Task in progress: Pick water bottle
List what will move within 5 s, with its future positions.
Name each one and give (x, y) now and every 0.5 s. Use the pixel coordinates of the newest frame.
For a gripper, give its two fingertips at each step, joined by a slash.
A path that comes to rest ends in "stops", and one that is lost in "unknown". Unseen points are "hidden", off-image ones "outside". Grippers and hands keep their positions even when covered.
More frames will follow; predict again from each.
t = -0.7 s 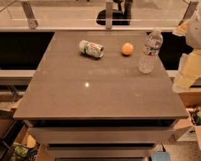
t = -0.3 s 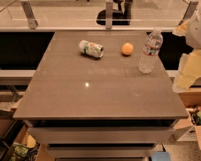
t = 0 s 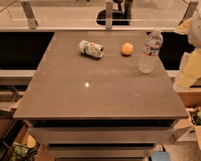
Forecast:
robot gripper: (175, 31)/(175, 88) (190, 26)/(181, 85) (198, 22)/(188, 80) (200, 19)/(193, 76) (200, 17)/(194, 71) (199, 20)/(190, 70) (197, 22)/(185, 68) (194, 25)/(182, 67) (188, 30)/(180, 68) (182, 33)/(176, 68) (176, 32)/(170, 66)

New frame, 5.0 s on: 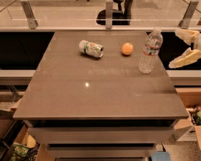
clear plastic water bottle: (151, 52) (151, 52) (151, 52) (151, 52) (151, 52) (151, 52) (150, 52) (149, 52) (148, 52) (148, 51) (147, 49)
robot gripper: (176, 32)/(170, 66) (170, 34)/(165, 66) (164, 35)/(161, 66) (157, 36)/(156, 67) (151, 39)/(152, 69) (146, 41)/(146, 68) (142, 45)/(142, 63) (140, 48)/(139, 58) (139, 49)/(139, 57) (138, 48)/(138, 57) (137, 47)/(137, 55)

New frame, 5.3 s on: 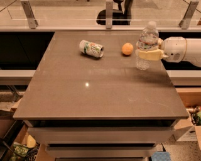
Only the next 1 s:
clear plastic water bottle: (147, 47) (151, 41) (155, 33)
robot gripper: (137, 44)/(136, 52) (140, 39)/(139, 47) (144, 32)/(142, 40)

